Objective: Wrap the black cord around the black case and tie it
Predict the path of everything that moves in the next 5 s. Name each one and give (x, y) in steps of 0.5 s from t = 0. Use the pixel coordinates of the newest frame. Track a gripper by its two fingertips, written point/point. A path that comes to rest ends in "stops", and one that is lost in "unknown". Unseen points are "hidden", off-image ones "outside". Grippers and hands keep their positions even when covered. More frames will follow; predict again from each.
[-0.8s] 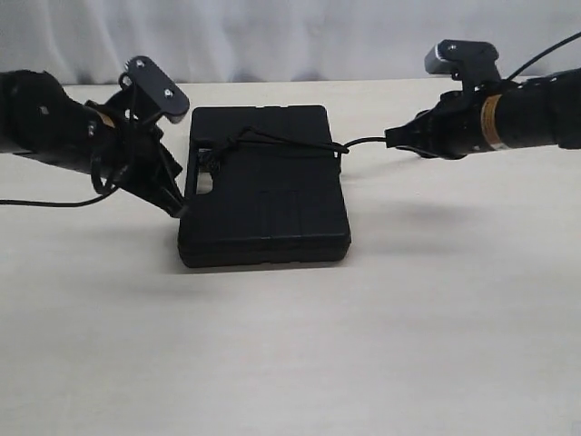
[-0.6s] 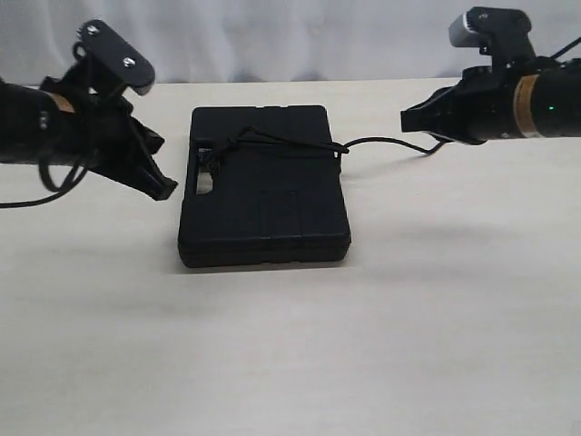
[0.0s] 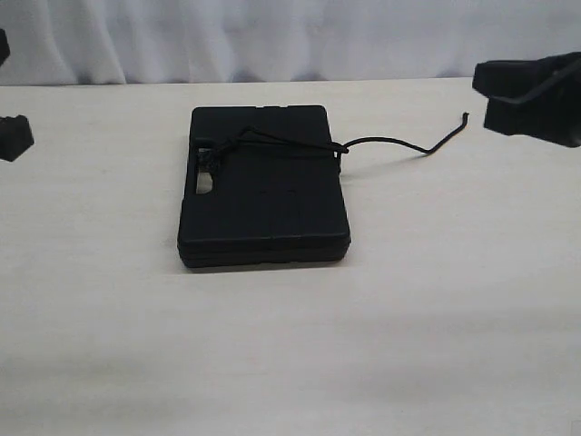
robot's right gripper: (480, 68)/(484, 67) outside outside stops

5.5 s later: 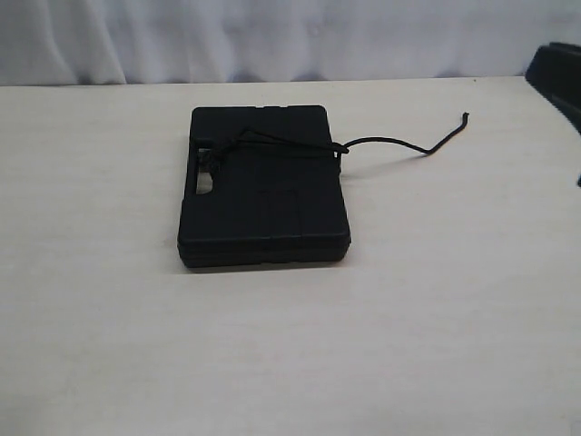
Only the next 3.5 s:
robot's right gripper: (540, 58)/(544, 57) outside outside outside outside outside stops

